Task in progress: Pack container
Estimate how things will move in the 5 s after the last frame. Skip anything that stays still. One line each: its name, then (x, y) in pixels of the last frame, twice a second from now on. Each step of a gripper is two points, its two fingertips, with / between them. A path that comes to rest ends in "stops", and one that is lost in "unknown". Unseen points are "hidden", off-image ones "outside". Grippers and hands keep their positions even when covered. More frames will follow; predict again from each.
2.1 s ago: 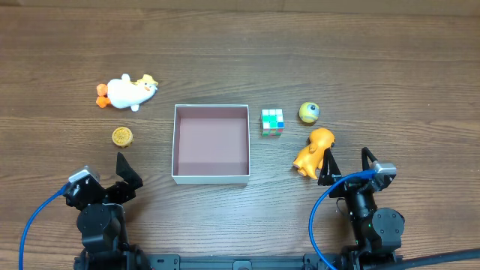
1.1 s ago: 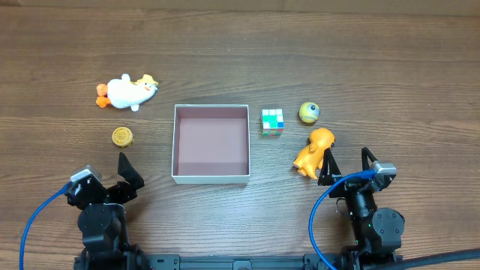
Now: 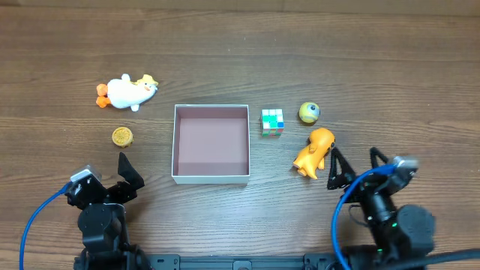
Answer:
Rubik's cube: (272, 122) (272, 122) (272, 122) (272, 122) (272, 122) (272, 122) (272, 122) (277, 122) (279, 121) (282, 106) (283, 81)
robot's right gripper: (334, 149)/(371, 149) (305, 123)/(338, 129) (274, 132)/(308, 124) (265, 121)/(299, 115) (259, 119)/(292, 116) (258, 121)/(289, 117) (258, 119)/(287, 115) (266, 119)/(289, 117) (269, 117)/(288, 115) (273, 98)/(292, 95) (268, 75)/(290, 71)

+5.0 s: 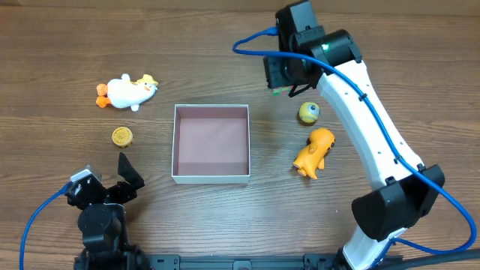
Rubik's cube: (283, 81) (245, 106) (229, 126) (230, 127) (233, 123) (232, 123) (234, 126) (235, 128) stops
robot's right gripper: (268, 75)/(290, 71) (226, 102)/(248, 95) (214, 119)/(235, 116) (220, 121)/(241, 118) (223, 117)/(244, 115) (222, 115)/(243, 115) (224, 117)/(244, 118) (219, 117)/(248, 117) (212, 119)/(243, 117) (213, 125)/(224, 124) (203, 133)/(212, 132)

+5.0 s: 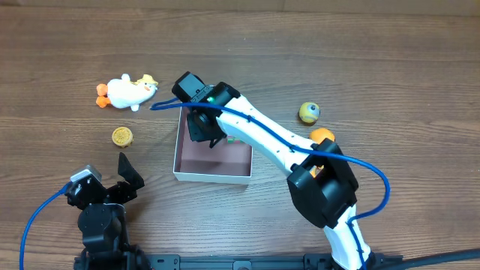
yellow ball with eye: (309, 113) (309, 113) (309, 113) (309, 113) (309, 113) (309, 113) (309, 113) (309, 113) (310, 113) (310, 113) (311, 102)
robot's right gripper: (203, 133)/(212, 132) (213, 133)/(222, 131) (216, 129)/(228, 126) (207, 123)/(228, 116) (209, 102)/(235, 94) (292, 74)/(320, 78) (300, 102)/(326, 107) (298, 106)/(323, 112) (297, 110)/(321, 116) (301, 117)/(317, 120) (303, 102)/(317, 105)

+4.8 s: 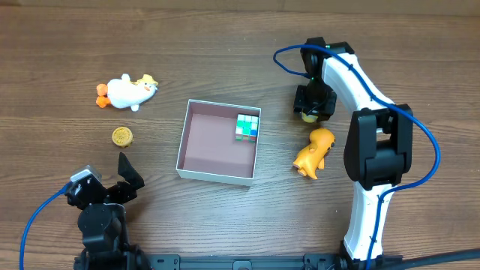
yellow ball with eye: (311, 113) (311, 86) (255, 102) (225, 114) hidden (221, 127) stops
robot's right gripper: (302, 116)/(317, 119) (302, 89)/(318, 91) (245, 103)/(261, 100) (216, 120)/(231, 115) (219, 132)/(234, 127) (214, 135)/(237, 127) (214, 135)/(237, 126) (211, 124)/(236, 113) (244, 107)/(275, 102) (308, 81)/(339, 89) (323, 66)/(361, 78)

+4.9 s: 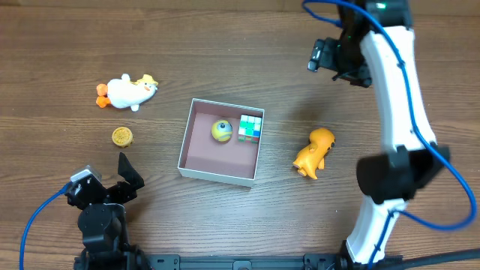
orange toy dinosaur: (314, 153) (314, 153) (314, 153) (314, 153) (312, 151) (310, 150) (308, 131) (300, 113) (265, 106) (234, 135) (216, 150)
robot's right gripper: (316, 71)/(351, 81) (325, 113)/(363, 122) (310, 147)/(344, 156) (291, 152)/(316, 154) (294, 147)/(317, 149) (305, 147)/(310, 148) (308, 145)/(308, 145) (311, 108)/(311, 108) (257, 110)/(257, 110) (228, 147)/(228, 147) (223, 144)/(223, 144)

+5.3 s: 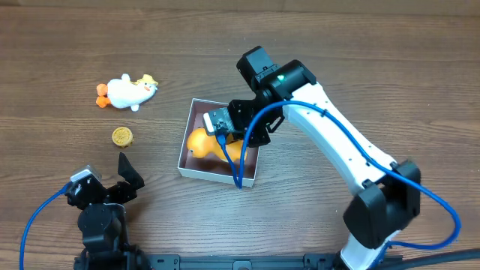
orange toy dinosaur: (216, 146) (225, 157) (229, 164) stops
robot's left gripper: (87, 173)/(122, 155) (87, 173)/(122, 155) (87, 173)/(122, 155) (87, 173)/(122, 155) (87, 173)/(122, 155) (87, 173)/(122, 155) (87, 173)/(122, 155) (76, 164)/(116, 147) (77, 156)/(121, 137) (108, 146)/(144, 133) (103, 131)/(140, 130)
robot's right gripper: (227, 143)/(227, 143) (232, 155)/(232, 155) (238, 169)/(238, 169) (244, 183)/(231, 154) (236, 169)/(225, 137) (254, 85)/(282, 59) (333, 54)/(369, 64) (337, 54)/(373, 65) stops

